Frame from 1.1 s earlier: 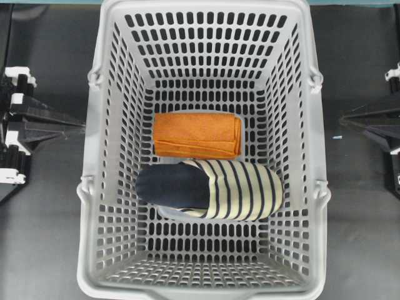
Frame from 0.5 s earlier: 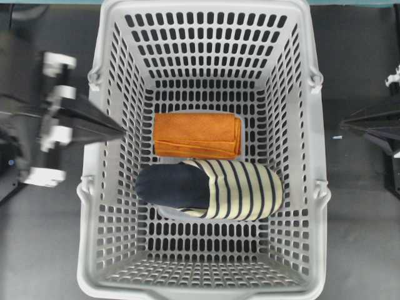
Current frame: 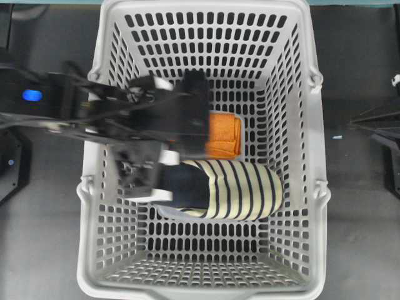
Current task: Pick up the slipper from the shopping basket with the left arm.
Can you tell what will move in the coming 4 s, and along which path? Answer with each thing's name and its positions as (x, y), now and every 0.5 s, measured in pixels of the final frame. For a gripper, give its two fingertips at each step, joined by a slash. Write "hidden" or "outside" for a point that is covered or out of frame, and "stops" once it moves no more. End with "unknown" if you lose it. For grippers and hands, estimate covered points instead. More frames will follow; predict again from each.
striped slipper: (209, 189) (209, 189) (209, 190) (207, 188) (203, 184) (199, 180) stops
robot's left gripper: (197, 154)/(196, 159) (235, 159)/(232, 211) (230, 173)/(227, 219) (227, 192)/(227, 198) (232, 176)/(231, 184) (228, 167)/(227, 176) stops
robot's right gripper: (366, 131)/(365, 121) (366, 136)/(364, 127) (363, 140)/(362, 131) stops

